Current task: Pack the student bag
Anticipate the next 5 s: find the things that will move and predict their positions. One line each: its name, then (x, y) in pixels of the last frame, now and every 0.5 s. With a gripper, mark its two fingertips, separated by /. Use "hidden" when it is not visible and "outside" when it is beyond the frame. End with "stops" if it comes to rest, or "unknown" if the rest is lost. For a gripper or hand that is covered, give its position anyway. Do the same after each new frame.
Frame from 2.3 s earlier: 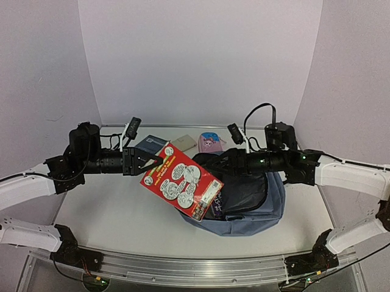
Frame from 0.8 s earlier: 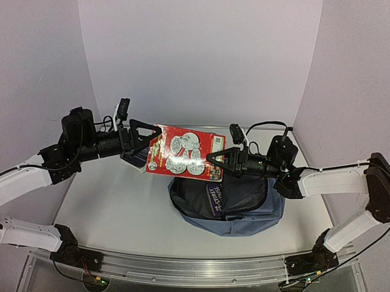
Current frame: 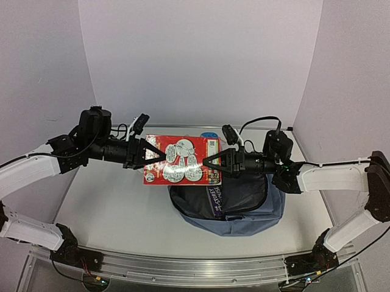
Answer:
red paperback book: (182, 160) (176, 164) (175, 166) (176, 166) (179, 172) (188, 175) (200, 181) (210, 186) (220, 184) (223, 186) (221, 189)
blue-grey backpack: (228, 194) (228, 194) (228, 194) (228, 194) (228, 194) (229, 194) (229, 193) (230, 190) (231, 188) stops
robot's left gripper: (162, 160)/(165, 157) (162, 161)/(163, 160) (158, 163)/(160, 161) (160, 165)/(161, 163) (163, 171)/(165, 169) (174, 173)/(175, 172) (186, 181)/(188, 179) (199, 184)/(201, 182) (207, 181)/(209, 180) (205, 189)/(217, 184) (197, 191)/(212, 187)
robot's right gripper: (204, 162)/(204, 163) (203, 156)/(208, 163) (240, 155)/(259, 163) (259, 175)/(276, 183) (256, 183)/(268, 188) (263, 176)/(263, 176) (263, 166)/(263, 167) (265, 164)/(265, 164) (267, 157)/(267, 157) stops

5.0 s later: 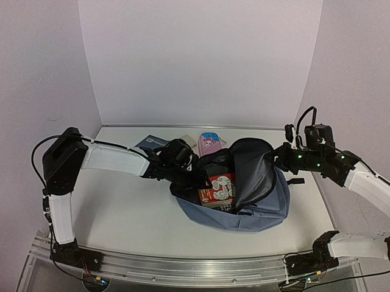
red paperback book: (221, 189) (224, 189) (237, 190) stops
dark blue paperback book: (146, 154) (146, 154) (146, 154) (146, 154) (146, 154) (146, 154) (146, 154) (146, 154) (146, 154) (146, 155) (143, 163)
robot's left gripper: (197, 191)/(212, 187) (203, 191)/(215, 188) (223, 192)/(233, 189) (219, 191)/(233, 188) (173, 170)/(188, 162) (144, 152)/(162, 147) (138, 157)/(156, 162) (138, 163)/(153, 169) (140, 163)/(150, 168) (145, 166)/(147, 167) (144, 171)/(145, 171)
robot's right gripper: (266, 157)/(266, 157) (266, 157)/(266, 157) (265, 157)/(265, 157) (266, 158)/(266, 158) (271, 179)/(271, 179) (267, 168)/(286, 179) (275, 153)/(293, 165) (273, 155)/(291, 167) (273, 156)/(291, 168) (273, 156)/(291, 168) (269, 156)/(287, 168)

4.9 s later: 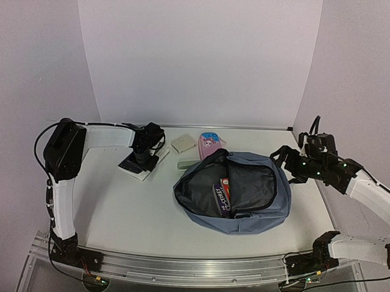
dark blue paperback book: (144, 161) (142, 171) (140, 181) (140, 186) (140, 187) (140, 188) (139, 186) (139, 182) (136, 172) (138, 169) (140, 165)
robot's left gripper: (145, 168)/(146, 169) (141, 190)/(142, 190) (139, 187)/(140, 187) (138, 186)/(138, 186) (138, 187)/(138, 187) (137, 188)/(143, 187) (121, 178)/(139, 170) (111, 168)/(129, 156) (116, 158)/(127, 144) (125, 158)/(134, 144) (129, 158)/(135, 143)
robot's right gripper: (272, 156)/(289, 168) (256, 149)/(269, 160) (184, 167)/(197, 176) (142, 175)/(155, 185) (137, 176)/(149, 185) (141, 176)/(148, 182) (144, 177)/(144, 178) (144, 175)/(145, 175) (143, 150)/(144, 150) (145, 149)/(145, 149) (148, 148)/(148, 148)

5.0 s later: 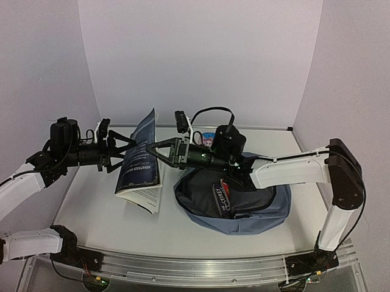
dark blue paperback book: (140, 165) (143, 164) (143, 163) (144, 167) (147, 180) (156, 189) (167, 196) (178, 203) (184, 202) (195, 182) (203, 153)
robot's left gripper: (129, 158)/(135, 143) (131, 165)/(137, 148) (136, 158)/(136, 146) (134, 154)/(135, 152) (132, 163)/(134, 161) (158, 182)/(159, 181) (176, 187)/(177, 187) (178, 186)/(178, 186) (179, 184)/(179, 184) (164, 154)/(170, 151) (164, 142)/(167, 138)
robot's right gripper: (148, 148)/(148, 148) (152, 146)/(152, 146) (152, 143)/(152, 144) (158, 148)/(158, 149) (173, 159)/(181, 166) (200, 151)/(213, 151) (202, 168)/(211, 162) (201, 181)/(203, 178) (204, 182)/(204, 182) (218, 165)/(219, 166) (233, 137)/(234, 138)

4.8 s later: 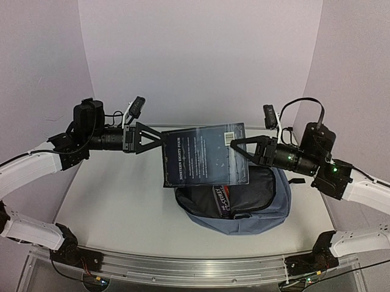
dark blue paperback book: (206, 156) (197, 149) (196, 150) (195, 150) (180, 158) (170, 162) (170, 161) (173, 162) (182, 164) (199, 170) (206, 164)
robot's left gripper: (161, 142)/(166, 138) (172, 149)/(173, 146) (174, 149)/(172, 147) (174, 151)/(173, 150) (159, 154)/(160, 153) (155, 164)/(156, 162) (155, 162)/(157, 161) (155, 163)/(157, 161) (168, 165)/(170, 162) (186, 170)/(187, 168) (192, 164)/(193, 162)
robot's right gripper: (233, 143)/(233, 144) (229, 137)/(229, 138) (228, 138)/(227, 139) (228, 138)/(228, 139) (236, 123)/(250, 135) (268, 163)/(289, 172) (268, 179)/(281, 186) (267, 183)/(273, 187) (272, 166)/(272, 166) (273, 160)/(273, 160) (273, 158)/(273, 158)

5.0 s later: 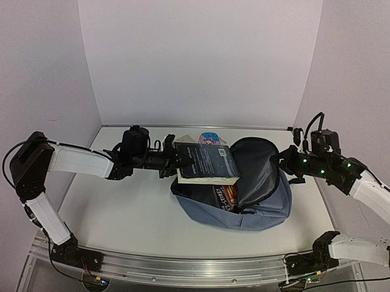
dark blue paperback book: (206, 164) (208, 174) (221, 178) (233, 181) (239, 184) stops
robot's left gripper: (192, 164)/(193, 162) (195, 174)/(197, 172) (205, 179)/(206, 176) (227, 184)/(229, 183) (216, 190)/(229, 186) (211, 184)/(224, 181) (213, 185)/(224, 183) (221, 186)/(232, 184) (209, 188)/(222, 187) (228, 188)/(237, 187) (213, 185)/(230, 184)
robot's right gripper: (273, 158)/(273, 158) (276, 152)/(277, 152) (276, 151)/(276, 151) (272, 149)/(272, 149) stops

